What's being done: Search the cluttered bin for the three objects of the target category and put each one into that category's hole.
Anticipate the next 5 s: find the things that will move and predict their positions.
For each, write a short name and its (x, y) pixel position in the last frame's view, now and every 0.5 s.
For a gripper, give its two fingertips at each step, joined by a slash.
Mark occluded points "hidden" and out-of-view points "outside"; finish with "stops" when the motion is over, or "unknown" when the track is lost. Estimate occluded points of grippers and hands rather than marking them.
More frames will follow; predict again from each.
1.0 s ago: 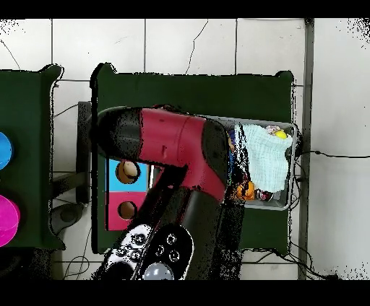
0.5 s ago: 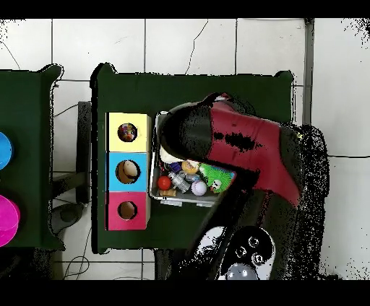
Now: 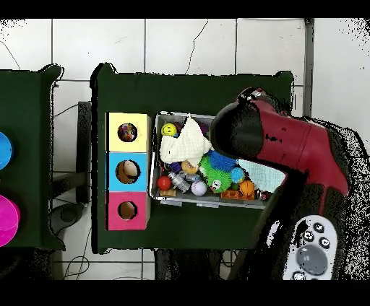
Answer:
gripper: (268, 93)/(279, 103) (263, 95)/(273, 104) (244, 99)/(254, 106) (243, 104)/(253, 111) (247, 104)/(257, 111) (265, 113)/(276, 120) (274, 131)/(284, 138) (260, 136)/(270, 142) (250, 138)/(259, 143) (252, 142)/(261, 148) (253, 147)/(262, 152)

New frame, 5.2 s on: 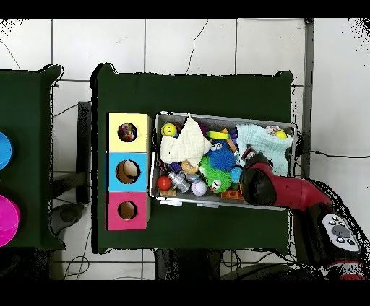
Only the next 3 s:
light blue cloth: (264, 157) (264, 157) (263, 156) (253, 148) (236, 141) (227, 142) (217, 140)
gripper: (253, 146)/(262, 151) (256, 147)/(259, 149) (257, 149)/(257, 149) (252, 141)/(252, 141) (245, 134)/(245, 134) (233, 139)/(236, 141) (221, 142)/(232, 148)

